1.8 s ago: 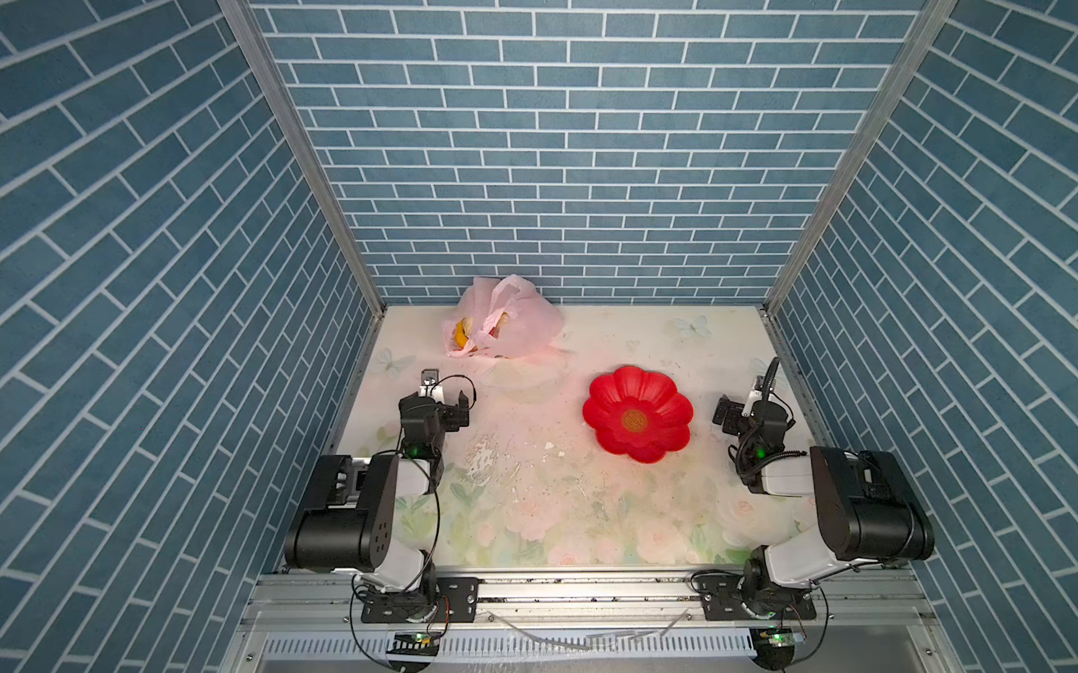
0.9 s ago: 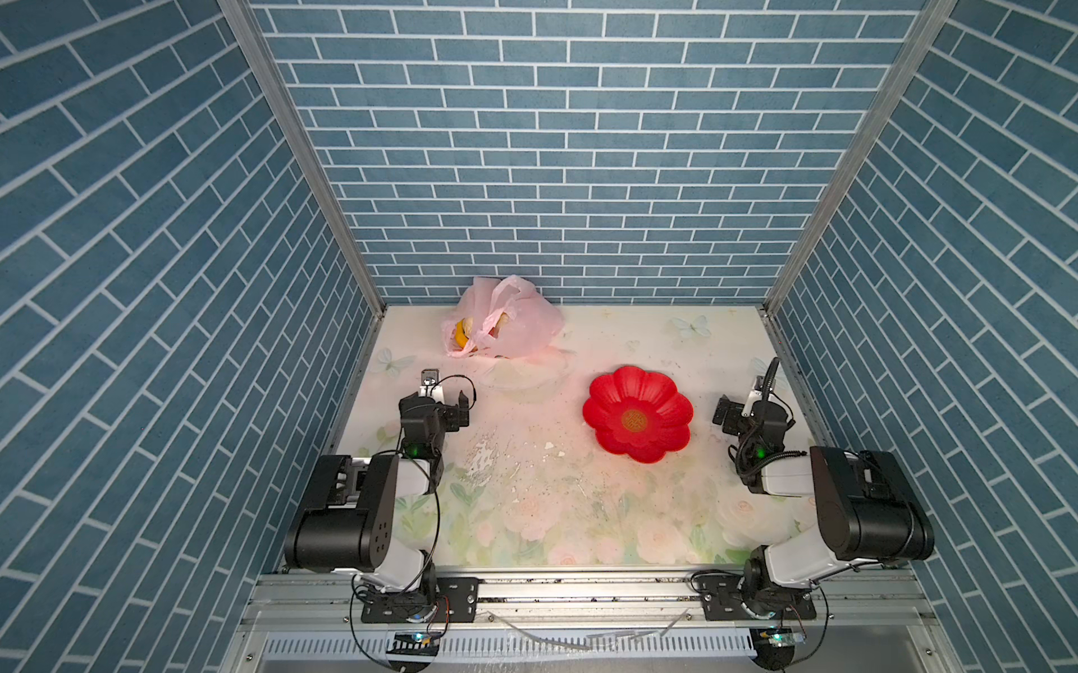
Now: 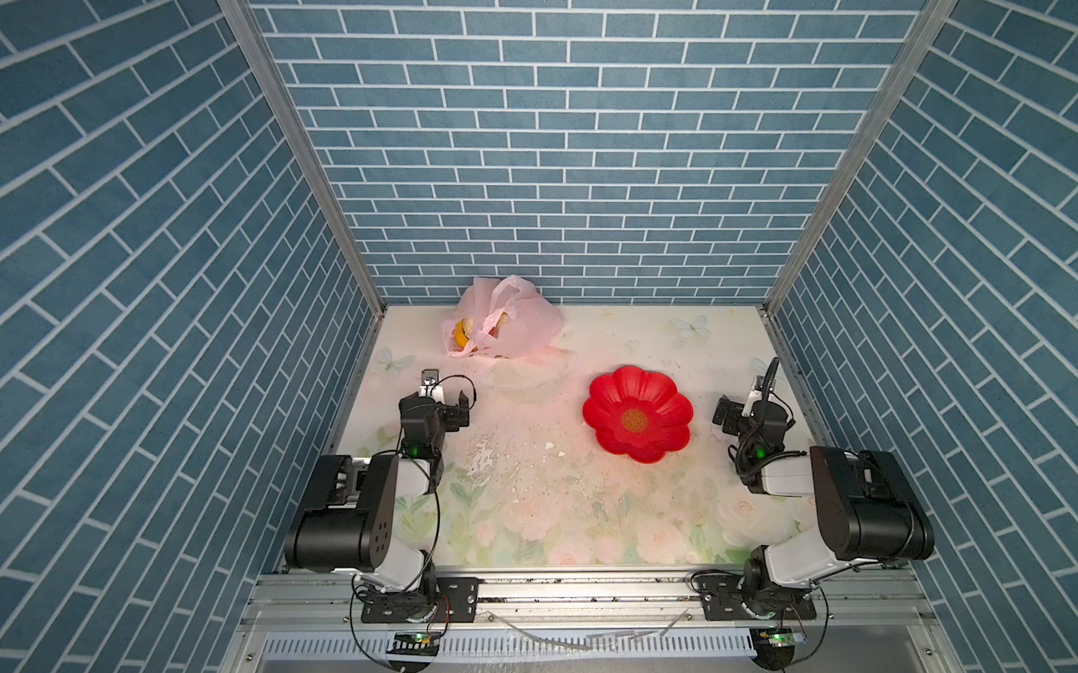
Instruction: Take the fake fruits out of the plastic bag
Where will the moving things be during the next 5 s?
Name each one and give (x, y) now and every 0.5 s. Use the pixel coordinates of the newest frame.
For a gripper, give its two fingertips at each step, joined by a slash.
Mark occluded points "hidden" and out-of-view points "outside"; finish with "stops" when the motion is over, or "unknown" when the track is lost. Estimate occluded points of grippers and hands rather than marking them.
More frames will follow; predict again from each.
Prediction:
red flower-shaped bowl: (637, 412) (637, 412) (637, 412) (637, 412) (637, 409) (637, 405) (638, 403) (643, 413) (653, 438) (659, 446) (659, 446)
robot's left gripper: (420, 393)/(460, 393) (414, 384)/(456, 383) (409, 341)/(450, 330) (431, 345)/(469, 336) (430, 341)/(469, 335) (429, 341)/(468, 336) (430, 342)/(469, 337) (430, 343)/(469, 338) (438, 348)/(475, 341) (439, 337)/(477, 333) (479, 325)/(511, 334)
robot's right gripper: (725, 398)/(766, 408) (726, 398)/(767, 408) (765, 356)/(809, 378) (705, 404)/(739, 418) (680, 428)/(702, 438) (674, 432)/(682, 436) (675, 427)/(678, 429) (679, 443)/(680, 444) (689, 478)/(690, 479) (689, 483)/(705, 494) (699, 448)/(722, 460)

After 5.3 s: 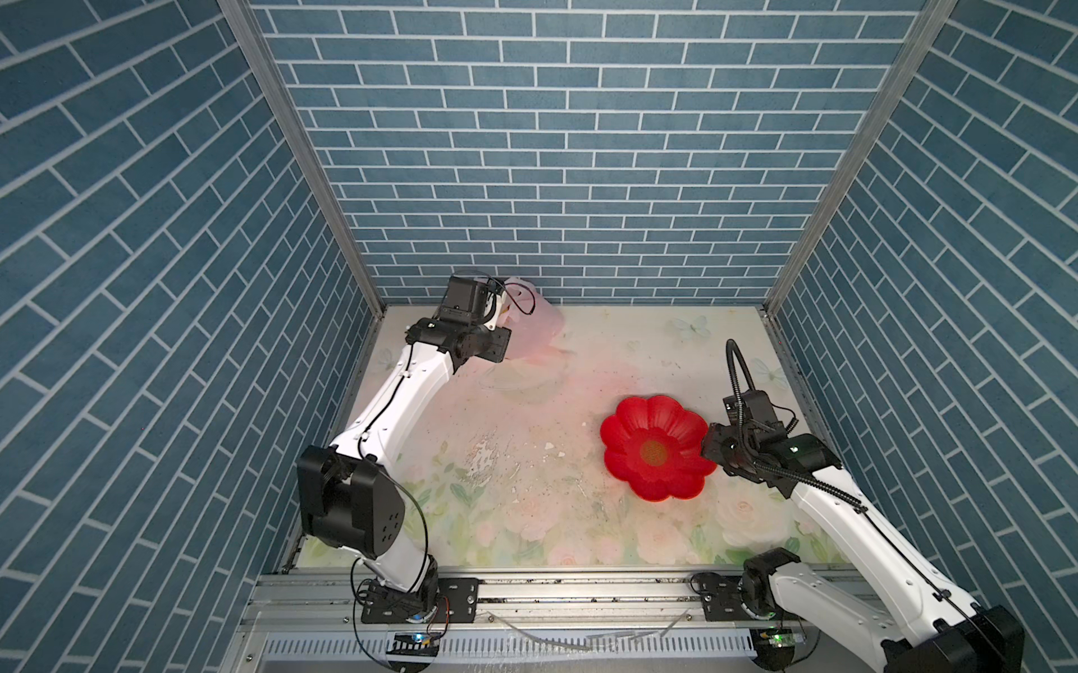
pink plastic bag: (504, 320) (504, 320) (513, 329) (518, 351) (520, 367) (525, 374) (526, 375) (522, 380) (526, 382) (548, 398) (540, 407)
cream round fake fruit: hidden hidden hidden (534, 353) hidden (536, 374) (536, 374) hidden (534, 374) (540, 385) (539, 392)
orange-yellow fake fruit: hidden hidden hidden hidden hidden (512, 404) hidden hidden (500, 407) (522, 431) (521, 437)
red fake fruit: hidden hidden hidden (529, 340) hidden (532, 353) (532, 353) hidden (534, 353) (537, 366) hidden
robot's left gripper: (481, 333)/(504, 340) (490, 328)/(490, 328) (503, 334)/(503, 334) (537, 367)/(537, 367) (542, 403)/(558, 405) (482, 417)/(516, 423) (506, 418)/(534, 426) (531, 409)/(546, 411) (511, 379)/(511, 379) (501, 383)/(501, 383) (492, 408)/(492, 408)
robot's right gripper: (704, 442)/(728, 452) (698, 428)/(722, 437) (669, 388)/(690, 393) (655, 384)/(675, 389) (650, 383)/(669, 387) (640, 356)/(659, 360) (647, 358)/(666, 363) (648, 365)/(668, 370) (621, 375)/(642, 374) (595, 375)/(616, 370) (538, 412)/(551, 406)

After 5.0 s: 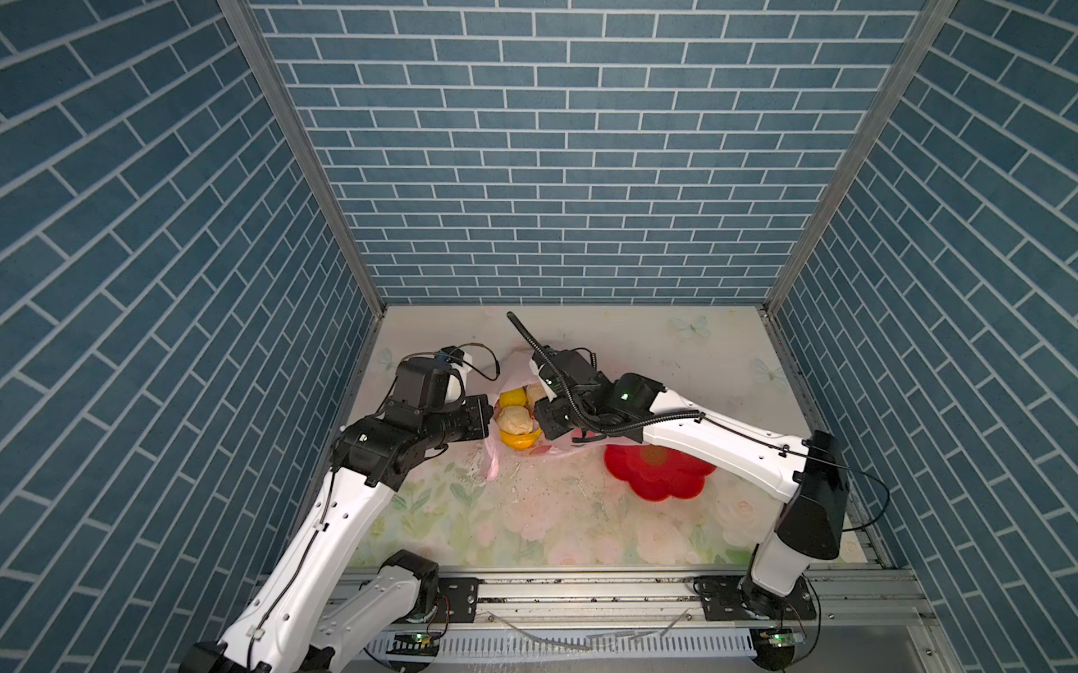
robot's left gripper: (492, 410)/(492, 410) (485, 441)/(485, 441) (474, 442)/(474, 442) (471, 441)/(471, 441) (475, 431)/(475, 431) (473, 452)/(473, 452) (482, 458)/(482, 458) (489, 436)/(489, 436) (489, 430)/(489, 430) (483, 440)/(483, 440) (480, 444)/(480, 444)
robot's right gripper: (535, 415)/(547, 408) (512, 444)/(522, 437) (506, 470)/(515, 463) (520, 494)/(530, 486) (525, 490)/(532, 483) (513, 462)/(521, 455) (502, 434)/(528, 419) (494, 413)/(528, 402) (496, 413)/(529, 405) (495, 416)/(525, 410) (496, 416)/(518, 411)

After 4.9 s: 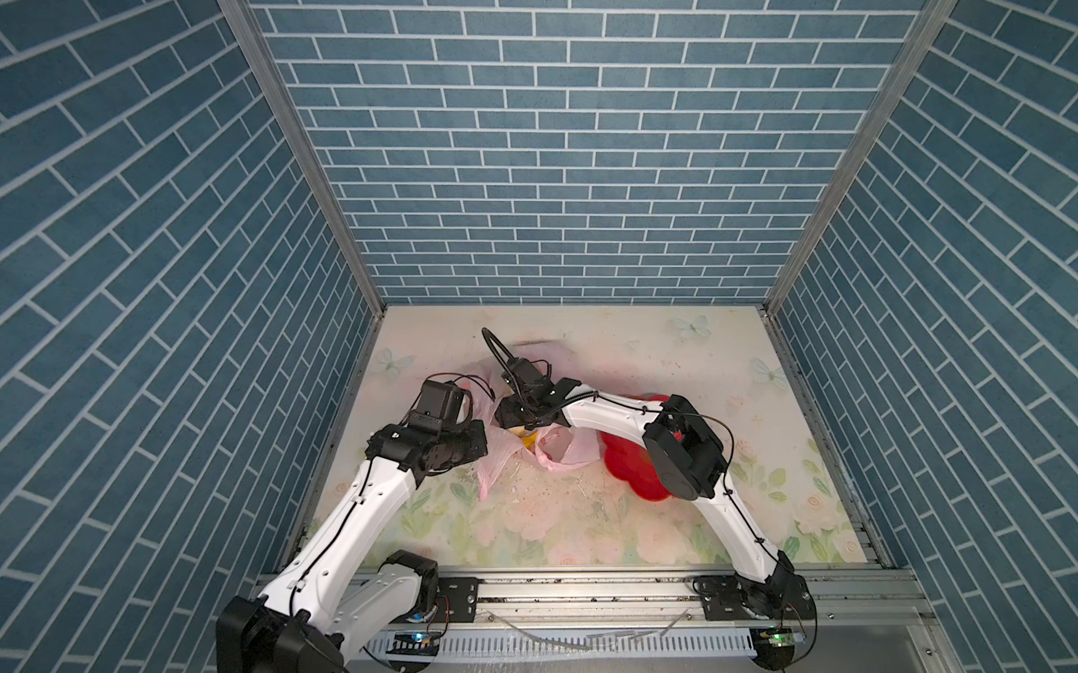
beige fake pear: (519, 424) (520, 422) (520, 421) (527, 419) hidden (643, 411) (652, 426) (653, 441) stops
robot's left gripper: (480, 444)/(480, 444) (480, 440)/(480, 440) (482, 433)/(482, 433) (481, 433)/(481, 433) (486, 428)/(486, 428) (491, 422)/(491, 422) (492, 416)/(493, 416) stops
robot's right gripper: (496, 416)/(518, 411) (499, 417)/(520, 412) (500, 418)/(521, 410) (514, 423)/(535, 413) (539, 399)/(562, 390) (608, 382)/(632, 378) (641, 412)/(665, 412) (644, 426)/(667, 428) (639, 432)/(661, 434) stops

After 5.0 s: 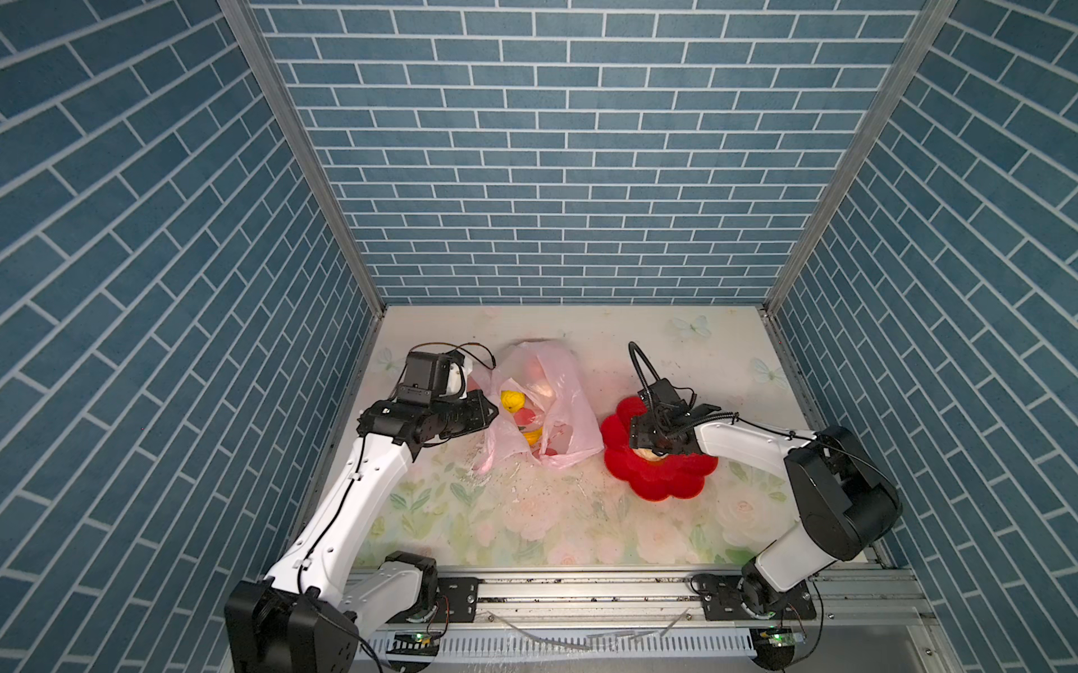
robot's left gripper: (490, 413)/(497, 411) (485, 415)/(502, 410) (496, 416)/(496, 416) (493, 425)/(493, 425) (491, 440)/(491, 440) (495, 440)/(495, 440) (497, 439)/(497, 439) stops
robot's right gripper: (633, 435)/(664, 440) (644, 429)/(677, 433) (603, 402)/(625, 399) (521, 413)/(529, 411) (503, 414)/(513, 411) (497, 403)/(517, 397) (498, 391)/(525, 383) (512, 393)/(541, 383) (521, 385)/(553, 375) stops

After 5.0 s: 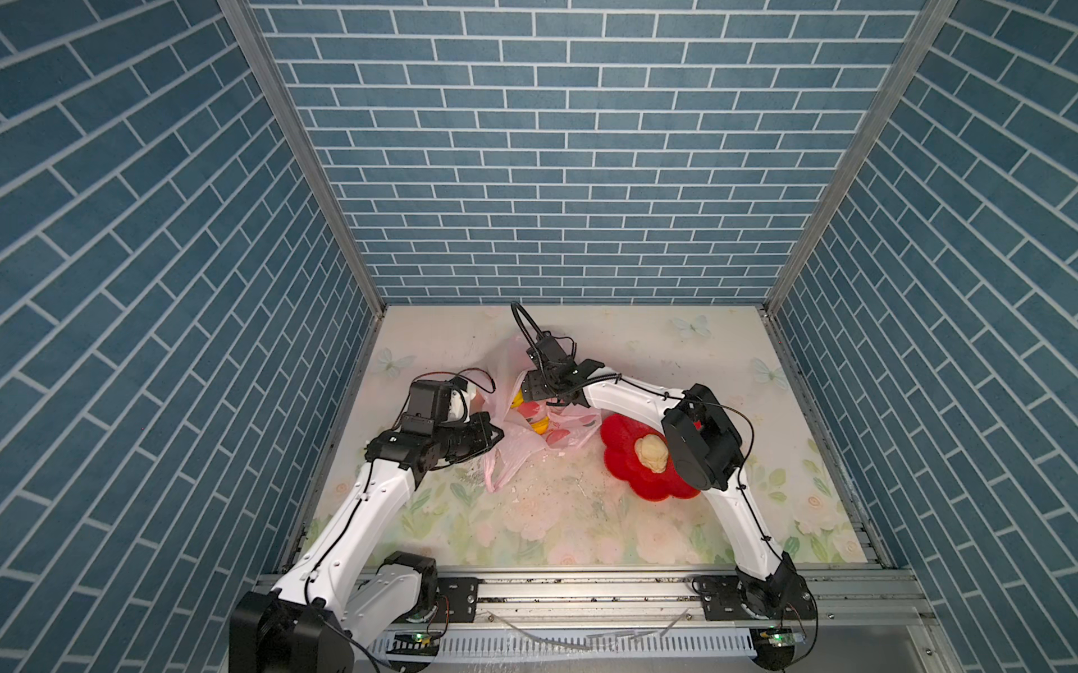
robot's right gripper: (525, 384)/(557, 378) (517, 379)/(548, 375) (516, 373)/(546, 372) (517, 373)/(545, 374) (520, 371)/(541, 371) (522, 373)/(542, 374) (521, 382)/(540, 381) (517, 386)/(536, 384) (518, 403)/(537, 396) (528, 396)/(547, 387) (545, 378)/(564, 371)

